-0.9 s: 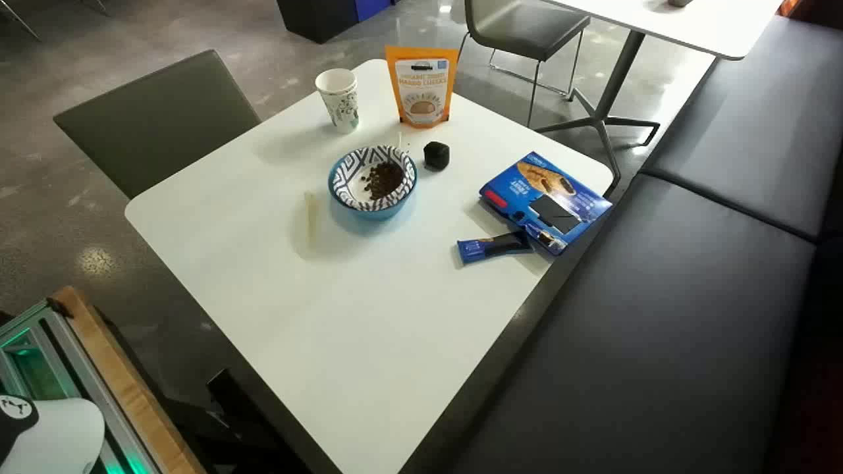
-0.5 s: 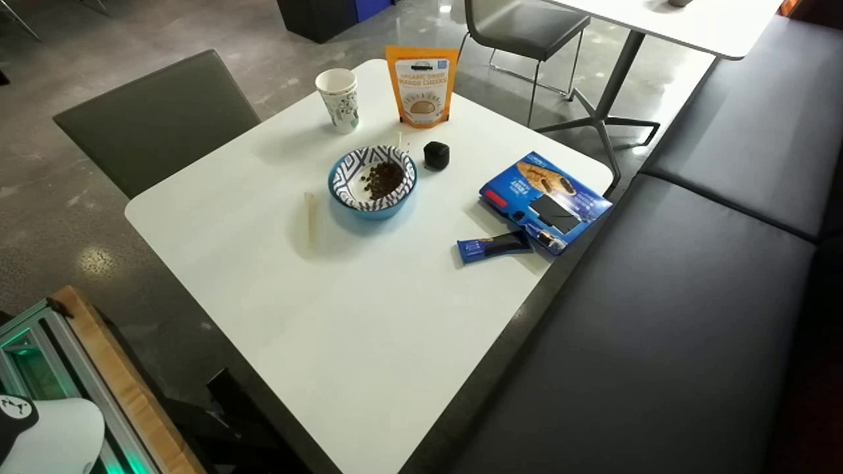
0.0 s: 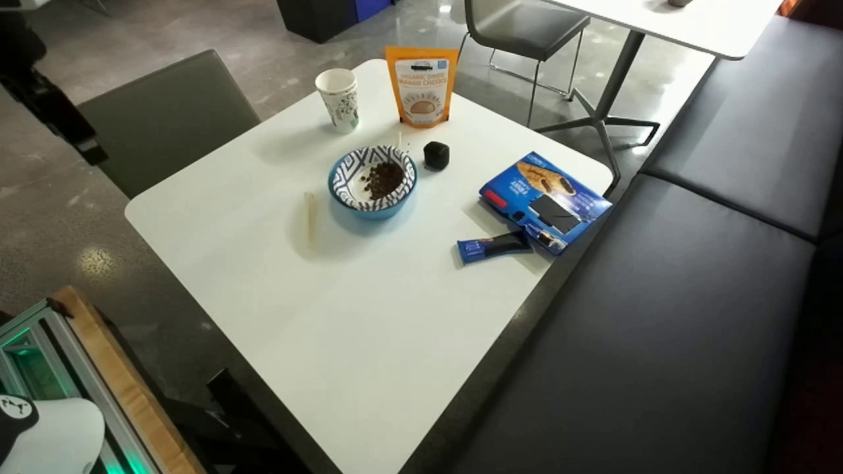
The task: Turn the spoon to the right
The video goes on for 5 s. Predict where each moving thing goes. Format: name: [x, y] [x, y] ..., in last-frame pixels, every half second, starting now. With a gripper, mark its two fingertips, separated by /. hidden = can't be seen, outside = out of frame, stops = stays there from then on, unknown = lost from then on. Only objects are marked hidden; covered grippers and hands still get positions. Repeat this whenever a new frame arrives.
translucent plastic spoon: [312, 220] [312, 220] [312, 220] [312, 220] [312, 220] [312, 220] [312, 220] [310, 215] [280, 198] [249, 181] [234, 177]
gripper: [103, 162]/[70, 136] [184, 188]/[143, 175] [200, 182]/[156, 172] [247, 212]/[197, 211] [282, 229]/[234, 239] [308, 220]/[263, 229] [324, 225]/[290, 229] [317, 220]/[307, 221] [303, 217]/[297, 216] [248, 190]/[243, 187] [230, 178]/[226, 174]

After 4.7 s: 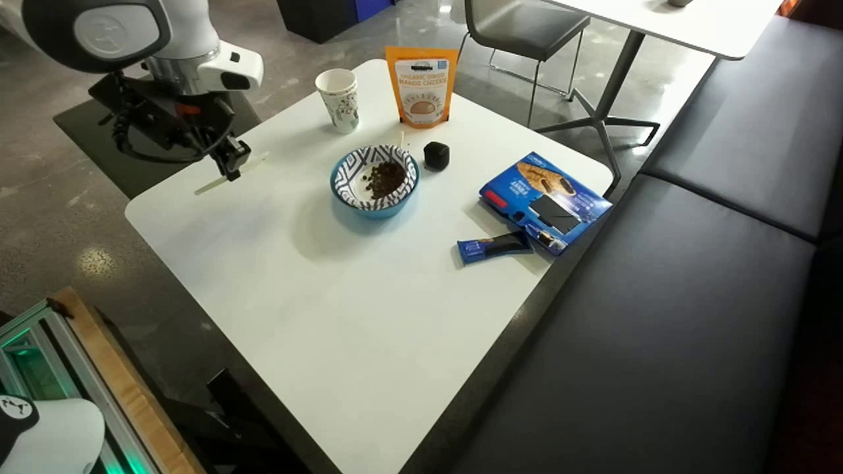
translucent plastic spoon: [234, 172] [234, 180] [233, 188] [233, 196] [245, 210] [267, 212] [278, 199] [293, 197] [301, 208] [297, 216] [299, 216]
gripper: [235, 178]/[230, 175] [224, 189]/[222, 184] [220, 195]/[219, 191] [232, 199]/[233, 194] [242, 212]/[245, 208] [262, 212]/[267, 208] [267, 191]/[273, 189] [291, 182]/[297, 181] [296, 197]/[316, 192] [245, 161]/[293, 141] [232, 118]/[282, 84]

